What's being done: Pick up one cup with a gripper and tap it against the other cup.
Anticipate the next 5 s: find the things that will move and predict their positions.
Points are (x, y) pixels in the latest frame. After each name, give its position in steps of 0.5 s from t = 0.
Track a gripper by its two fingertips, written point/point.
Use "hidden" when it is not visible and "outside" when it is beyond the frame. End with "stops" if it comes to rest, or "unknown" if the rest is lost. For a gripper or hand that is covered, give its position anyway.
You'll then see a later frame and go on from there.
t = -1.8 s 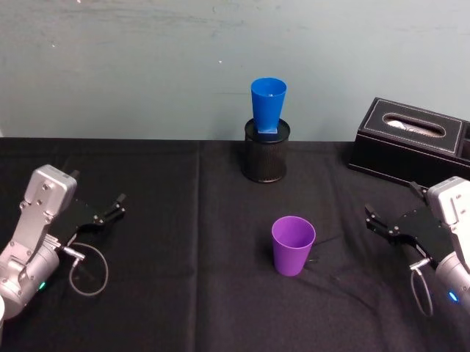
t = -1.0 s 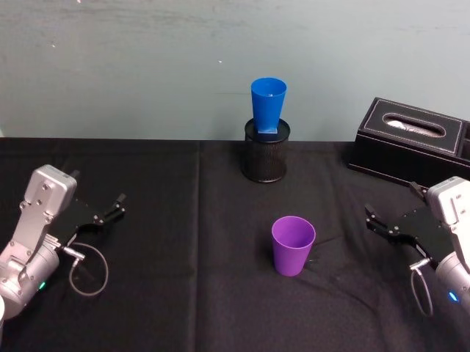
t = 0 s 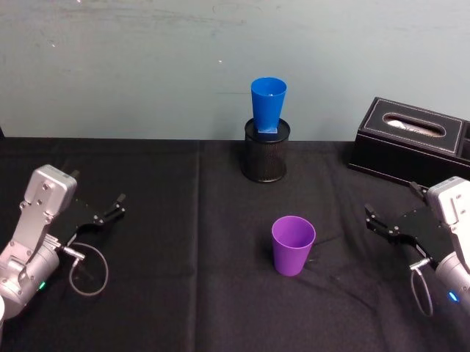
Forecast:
purple cup: (292, 245) (292, 245) (292, 245) (292, 245) (292, 245) (292, 245) (291, 244) (291, 243) (291, 243) (292, 238) (297, 224)
robot's right gripper: (368, 210)/(410, 188) (368, 210)/(410, 188) (375, 210)/(417, 188) (376, 252)/(409, 220) (348, 284)/(374, 249) (317, 283)/(343, 247) (289, 270)/(315, 236) (275, 255)/(303, 224) (273, 254)/(301, 224) (276, 250)/(298, 227) (281, 239)/(302, 217)

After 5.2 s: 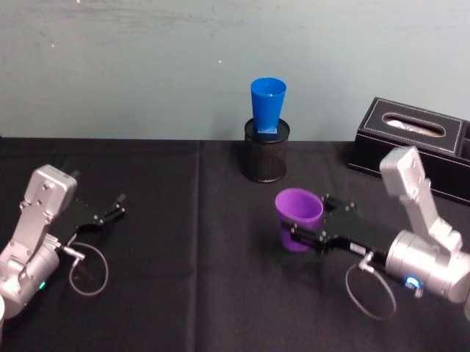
purple cup: (298, 219) (300, 193) (301, 176) stops
robot's right gripper: (284, 223)/(305, 202) (287, 190)/(310, 170) (283, 176)/(306, 155) stops

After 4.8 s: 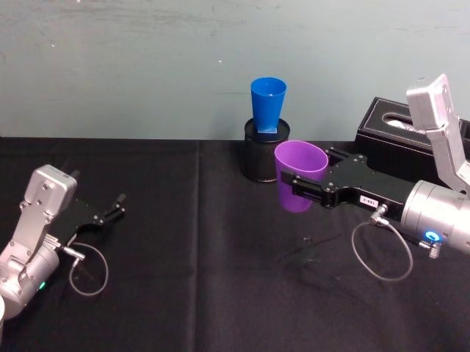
purple cup: (300, 175) (300, 175) (300, 175) (300, 175) (296, 164) (284, 134) (275, 115) (272, 106) (271, 101) (271, 97) (271, 95)
robot's right gripper: (284, 176)/(307, 156) (284, 176)/(307, 156) (284, 176)/(307, 156) (284, 176)/(307, 156) (282, 169)/(306, 149) (267, 133)/(292, 119) (256, 109)/(281, 97) (255, 102)/(281, 92) (257, 96)/(283, 87) (253, 92)/(280, 83) (254, 88)/(281, 79)

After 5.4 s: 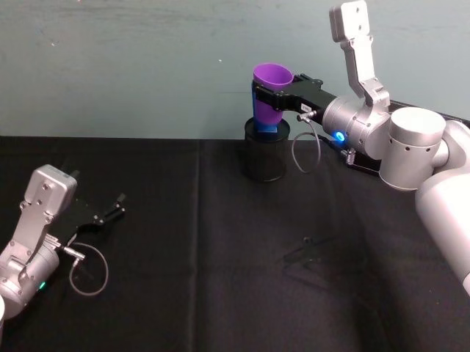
purple cup: (271, 92) (270, 91) (270, 91) (270, 91) (270, 91) (270, 91) (270, 91) (270, 91) (270, 91) (270, 94) (268, 107)

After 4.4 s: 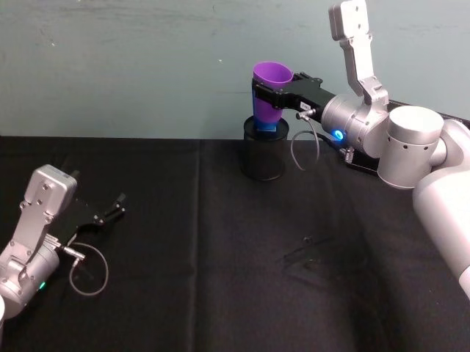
purple cup: (270, 91) (268, 104) (266, 118) (268, 134) (275, 155) (282, 175) (287, 187) stops
robot's right gripper: (255, 85)/(282, 77) (254, 88)/(281, 79) (247, 109)/(273, 98) (257, 139)/(279, 122) (274, 175)/(292, 154) (274, 193)/(290, 169) stops

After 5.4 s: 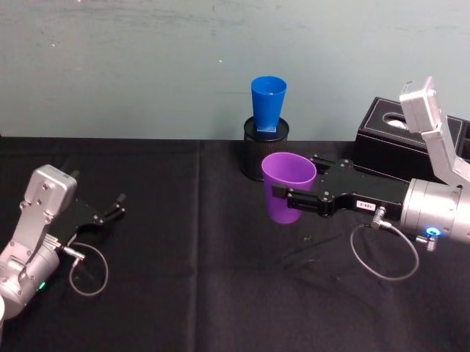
purple cup: (287, 186) (287, 186) (286, 203) (285, 221) (283, 233) (281, 241) stops
robot's right gripper: (274, 190)/(291, 166) (274, 190)/(291, 166) (273, 208)/(290, 185) (272, 229)/(289, 204) (271, 241)/(288, 217) (269, 248)/(286, 224) (268, 250)/(288, 221) (268, 243)/(290, 210) (291, 195)/(325, 174) (313, 200)/(352, 187) (310, 202)/(349, 188)

